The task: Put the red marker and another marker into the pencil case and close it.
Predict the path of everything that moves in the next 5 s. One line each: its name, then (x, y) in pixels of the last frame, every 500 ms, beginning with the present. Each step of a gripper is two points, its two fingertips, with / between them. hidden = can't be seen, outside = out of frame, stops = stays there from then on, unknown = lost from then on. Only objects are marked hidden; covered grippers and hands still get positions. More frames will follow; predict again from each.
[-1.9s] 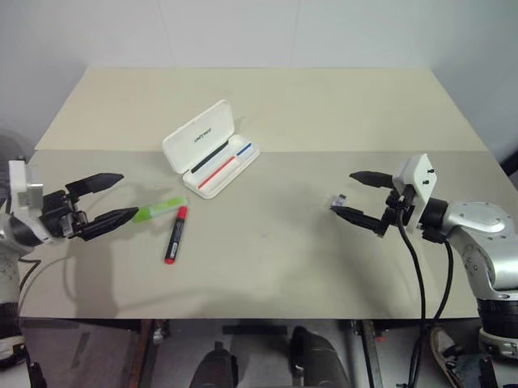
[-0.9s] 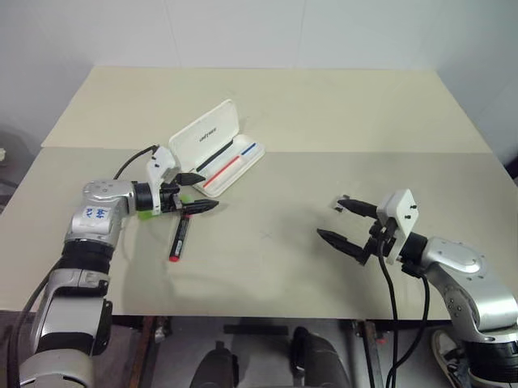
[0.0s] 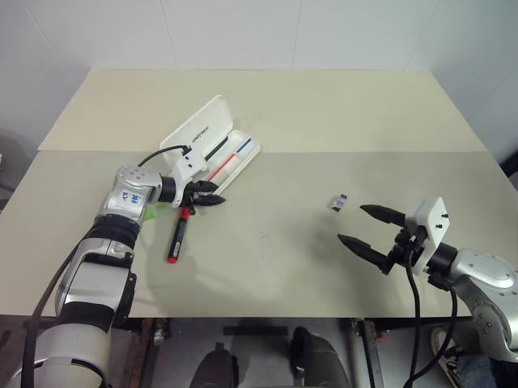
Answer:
white pencil case: (212, 146) (223, 141) (241, 146) (263, 175) (279, 203) (282, 210) (282, 200) (281, 208) stops
left gripper: (219, 187)/(226, 200) (218, 184)/(223, 191) (221, 189)/(224, 195) (232, 212)/(233, 219) (243, 234)/(243, 242) (248, 239)/(246, 252) (259, 226)/(250, 266) (266, 239)/(256, 281) (232, 229)/(239, 260) (187, 214)/(215, 229) (150, 209)/(197, 212)
right gripper: (359, 206)/(338, 235) (361, 199)/(338, 228) (358, 194)/(336, 223) (359, 197)/(337, 226) (363, 200)/(341, 230) (363, 198)/(341, 227) (363, 196)/(342, 226) (364, 196)/(342, 225) (362, 204)/(346, 236) (360, 214)/(351, 251) (359, 222)/(356, 262)

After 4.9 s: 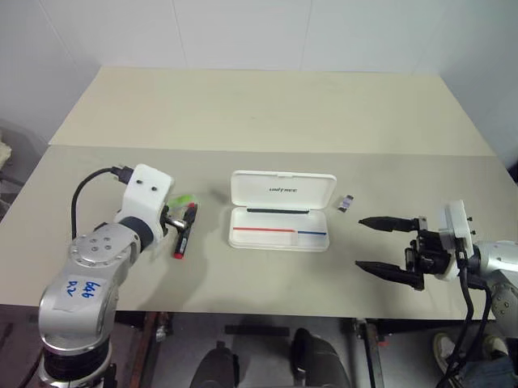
red and black marker: (185, 230) (185, 230) (185, 230) (186, 230) (185, 228) (187, 225) (215, 217) (243, 209) (263, 214) (272, 217) (280, 221)
left gripper: (151, 202)/(197, 205) (148, 229)/(197, 232) (148, 237)/(195, 241) (155, 232)/(196, 235) (169, 223)/(194, 226) (179, 218)/(195, 222) (210, 211)/(221, 218) (241, 203)/(247, 214) (264, 207)/(265, 221) (275, 202)/(273, 222) (287, 197)/(281, 224)
right gripper: (359, 221)/(355, 263) (366, 220)/(360, 258) (375, 214)/(363, 252) (374, 213)/(361, 252) (371, 212)/(358, 253) (368, 205)/(357, 250) (368, 207)/(357, 251) (368, 210)/(356, 252) (369, 210)/(354, 251) (366, 211)/(350, 250) (363, 212)/(345, 250)

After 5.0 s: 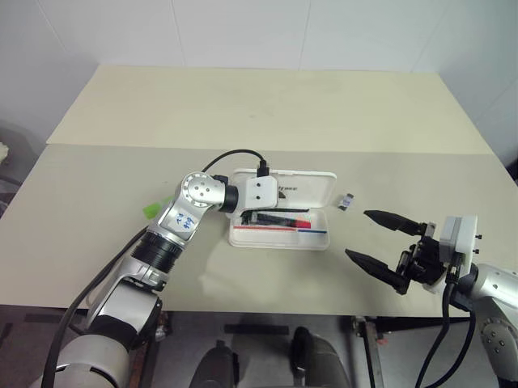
green highlighter: (169, 205) (169, 205) (167, 205) (167, 205) (167, 205) (168, 204) (169, 202) (169, 199) (216, 186) (262, 174) (273, 199)
left gripper: (287, 197)/(281, 224) (305, 202)/(302, 246) (233, 164)/(250, 205) (189, 162)/(212, 196) (158, 172)/(182, 198) (148, 183)/(170, 203) (165, 193)/(181, 208) (167, 192)/(176, 200) (214, 180)/(222, 192) (261, 167)/(267, 185) (276, 187)/(280, 210)
right gripper: (363, 212)/(345, 250) (364, 211)/(345, 249) (358, 207)/(346, 253) (350, 202)/(341, 253) (341, 197)/(334, 250) (336, 194)/(329, 248) (336, 194)/(328, 247) (337, 194)/(328, 247) (354, 209)/(345, 259) (371, 225)/(362, 271) (385, 240)/(374, 285)

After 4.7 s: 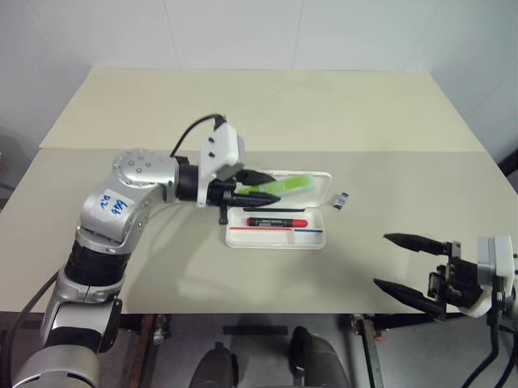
white pencil case: (277, 209) (278, 210) (279, 210) (280, 210) (277, 210) (277, 209) (275, 209) (267, 209) (259, 209) (262, 210) (264, 210)
red and black marker: (277, 222) (278, 223) (279, 223) (280, 223) (277, 223) (277, 223) (275, 223) (268, 223) stops
green highlighter: (275, 188) (272, 206) (269, 223) (267, 237) (264, 237) (264, 237) (262, 238) (254, 238) stops
small grey eraser: (341, 200) (342, 201) (343, 202) (344, 202) (341, 201) (341, 201) (339, 200) (332, 196) (327, 191) (337, 183) (346, 176)
left gripper: (276, 179)/(281, 199) (275, 192)/(279, 217) (275, 204)/(278, 236) (282, 213)/(281, 254) (275, 179)/(285, 223) (252, 164)/(263, 209) (232, 162)/(239, 208) (221, 160)/(227, 210) (214, 159)/(220, 210) (219, 159)/(224, 211) (223, 159)/(228, 212)
right gripper: (384, 235)/(373, 280) (386, 244)/(375, 288) (389, 253)/(377, 297) (389, 259)/(377, 304) (384, 209)/(360, 242) (367, 188)/(338, 205) (354, 190)/(328, 201) (345, 187)/(320, 197) (336, 183)/(315, 192) (343, 177)/(327, 186) (350, 171)/(338, 179)

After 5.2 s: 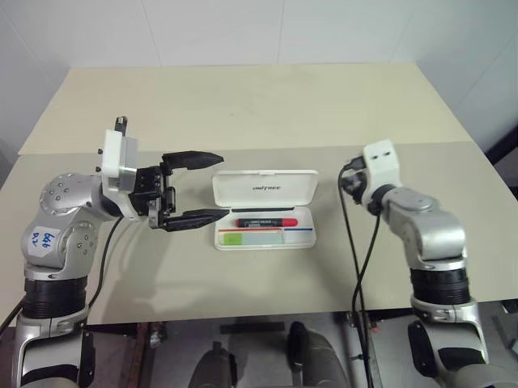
small grey eraser: (350, 173) (338, 190) (312, 219) (302, 230) (302, 232) (304, 235) (302, 236) (300, 237) (303, 237) (306, 238) (307, 238)
left gripper: (224, 159)/(229, 212) (230, 172)/(233, 226) (235, 186)/(234, 242) (222, 194)/(220, 250) (195, 204)/(193, 261) (178, 195)/(179, 246) (168, 161)/(174, 193) (158, 126)/(168, 140) (184, 141)/(188, 145) (218, 159)/(220, 161) (241, 184)/(243, 186)
right gripper: (353, 168)/(342, 177) (341, 185)/(329, 194) (315, 213)/(300, 220) (304, 224)/(290, 230) (305, 222)/(289, 230) (314, 218)/(293, 232) (329, 211)/(306, 231) (344, 203)/(319, 230) (368, 207)/(344, 237) (391, 213)/(368, 247) (417, 219)/(397, 256)

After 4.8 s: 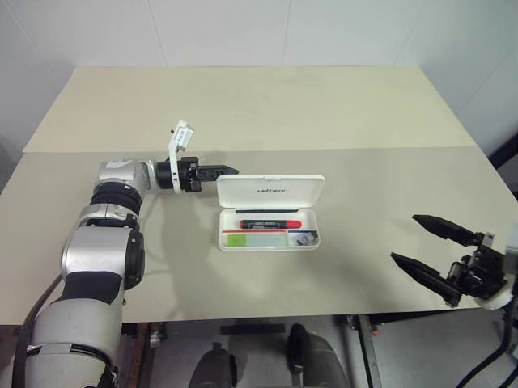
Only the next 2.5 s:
white pencil case: (271, 213) (271, 222) (270, 226) (268, 228) stops
left gripper: (237, 171)/(239, 172) (247, 204)/(249, 206) (254, 229)/(256, 230) (257, 234)/(258, 235) (258, 236)/(260, 238) (264, 231)/(266, 234)
right gripper: (412, 217)/(391, 253) (424, 222)/(406, 262) (421, 223)/(404, 263) (411, 221)/(393, 259) (405, 220)/(385, 258) (399, 217)/(379, 254)

